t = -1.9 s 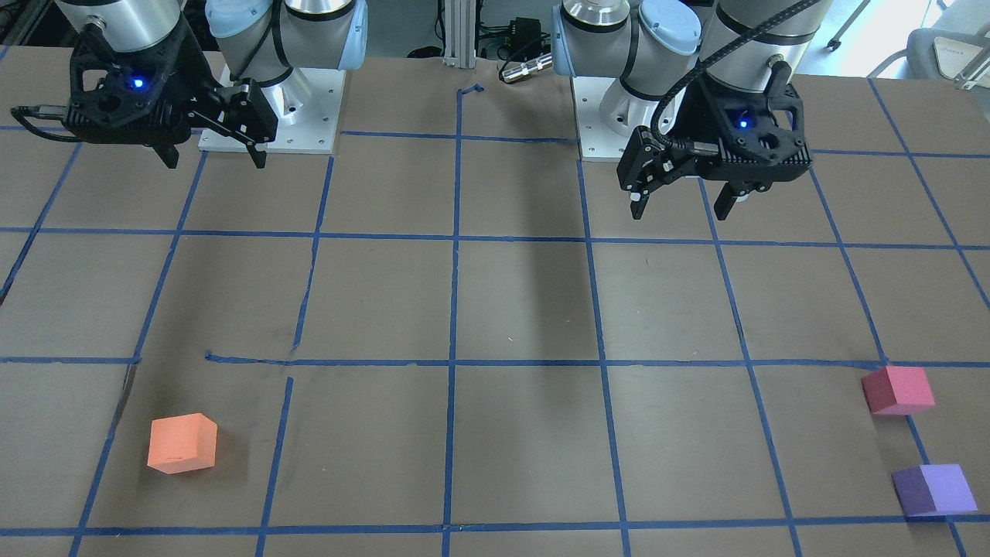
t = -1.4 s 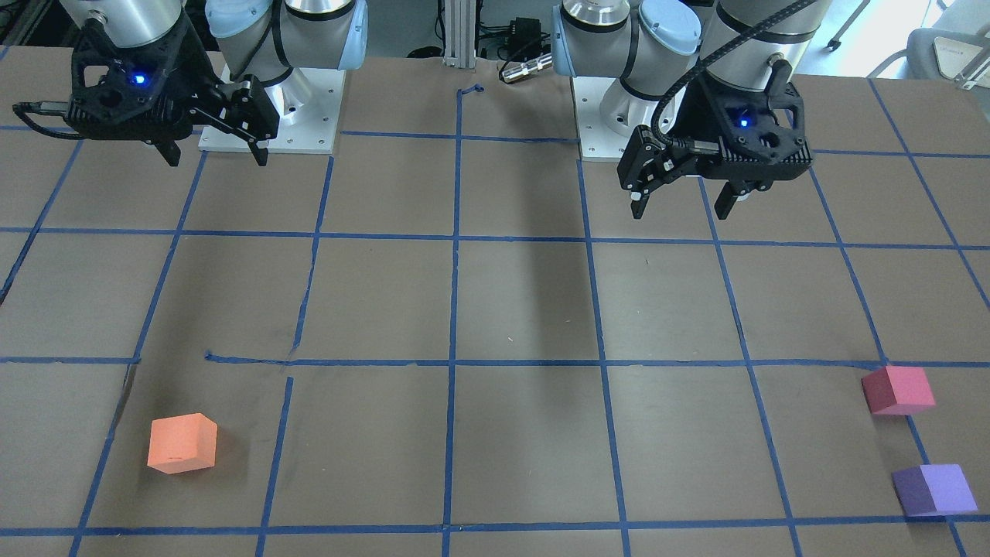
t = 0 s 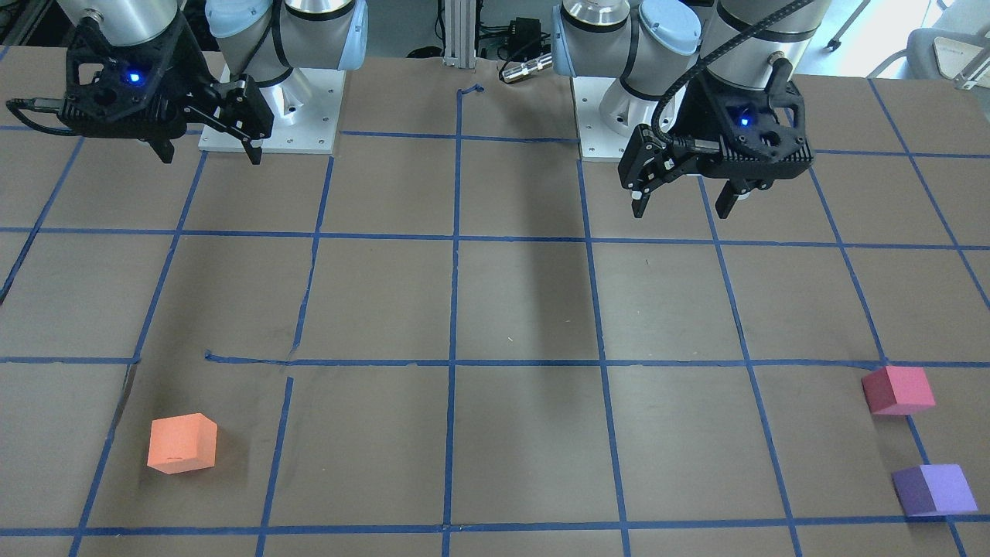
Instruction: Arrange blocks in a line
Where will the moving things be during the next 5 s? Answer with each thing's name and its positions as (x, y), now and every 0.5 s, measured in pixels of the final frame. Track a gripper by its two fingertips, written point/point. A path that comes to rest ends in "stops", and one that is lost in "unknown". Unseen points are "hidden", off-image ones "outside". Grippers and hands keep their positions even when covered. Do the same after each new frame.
orange block: (183, 442) (183, 442) (183, 442) (183, 442) (183, 442) (183, 442) (183, 442) (181, 443) (230, 442) (322, 438) (394, 431)
robot's right gripper: (255, 160)/(173, 158) (243, 199)/(160, 197) (218, 272)/(134, 271) (190, 350)/(106, 362) (177, 412)/(97, 428) (190, 435)/(116, 452) (203, 445)/(134, 462) (201, 452)/(146, 466) (215, 457)/(171, 465) (332, 445)/(288, 448) (448, 437)/(410, 436)

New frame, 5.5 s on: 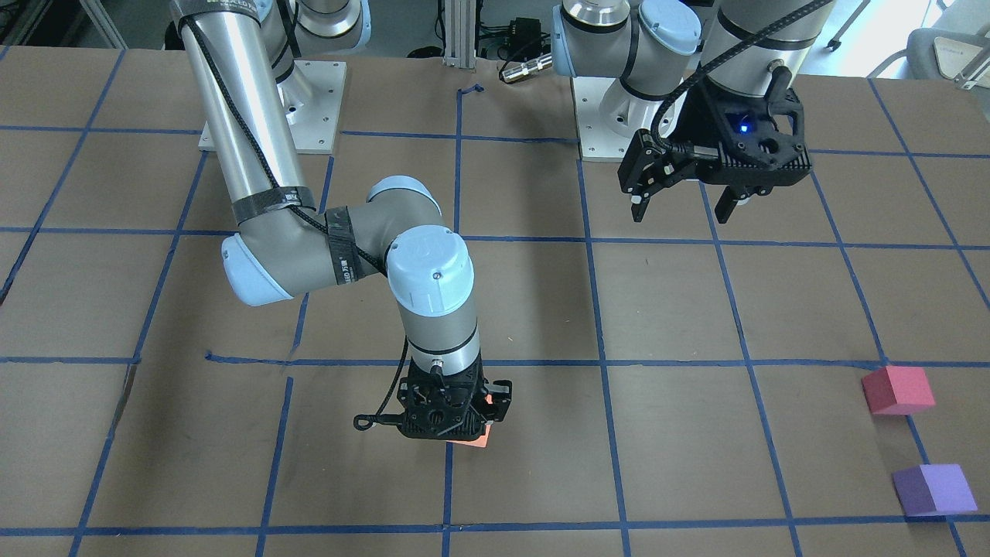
orange block: (467, 422) (471, 422) (475, 421) (476, 421) (476, 421) (476, 421) (476, 421) (476, 421) (476, 422) (554, 437) (661, 458)
robot's left gripper: (714, 219)/(638, 218) (713, 222)/(638, 221) (714, 228)/(638, 228) (706, 279)/(632, 279) (648, 374)/(578, 371) (556, 418)/(492, 412) (511, 427)/(450, 421) (504, 426)/(446, 421) (503, 427)/(454, 424) (526, 437)/(490, 438) (662, 459)/(626, 465)
robot's right gripper: (480, 429)/(443, 427) (495, 420)/(445, 417) (498, 415)/(434, 411) (436, 383)/(364, 383) (343, 305)/(264, 311) (292, 240)/(209, 246) (269, 223)/(184, 228) (260, 216)/(173, 225) stops

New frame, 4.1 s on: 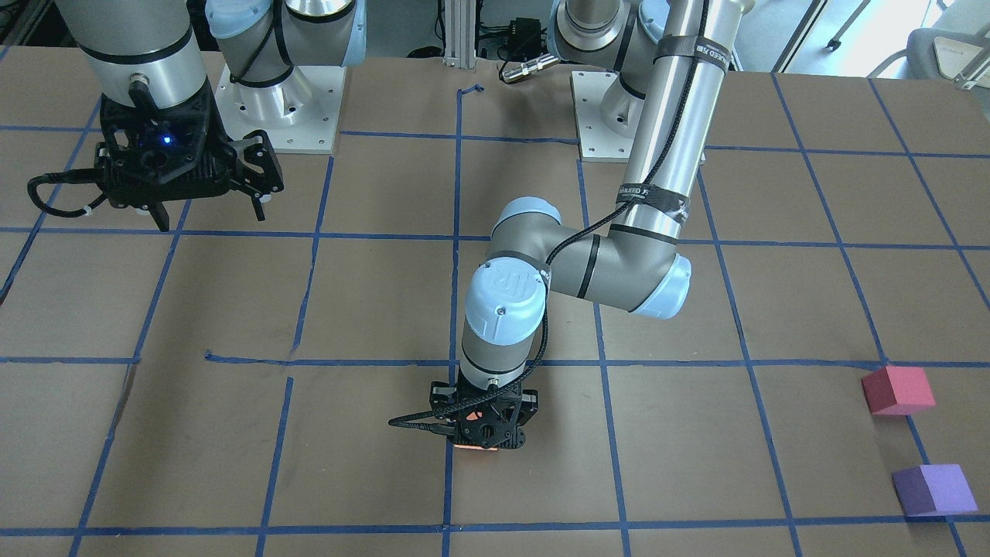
orange block: (476, 422) (584, 443) (692, 462) (813, 448) (933, 434) (941, 430) (932, 429) (924, 432) (917, 436) stops
robot's left gripper: (499, 428)/(460, 425) (556, 446)/(519, 449) (707, 460)/(671, 465) (865, 437)/(830, 443) (968, 429)/(934, 433) (960, 432)/(929, 436) (948, 430)/(919, 434) (936, 433)/(907, 437) (927, 439)/(898, 443) stops

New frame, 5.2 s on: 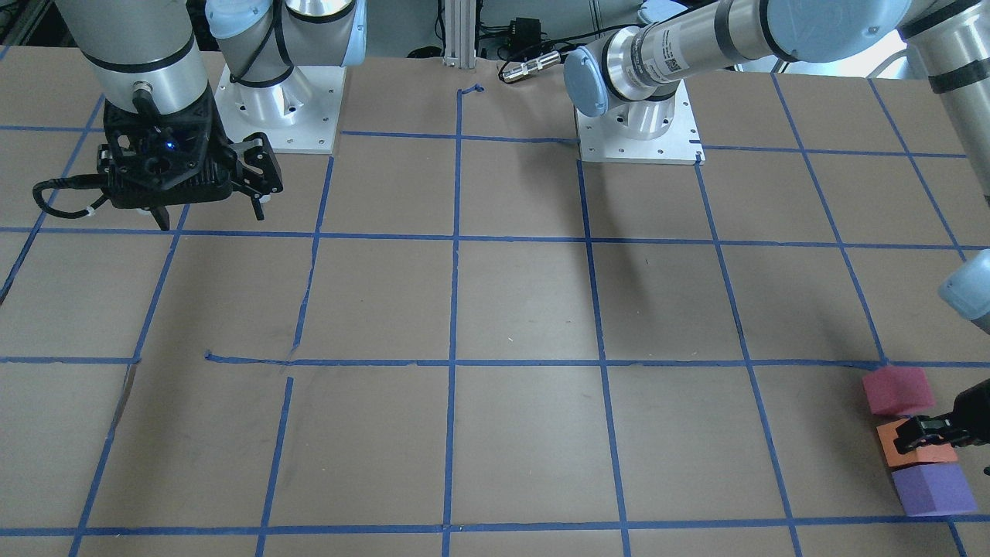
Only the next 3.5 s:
robot's left gripper: (932, 446)/(901, 447) (931, 445)/(900, 446) (929, 441)/(892, 442) (953, 429)/(898, 430) outside/(943, 381) outside/(966, 270) (949, 232)/(872, 230) (787, 231)/(710, 237)

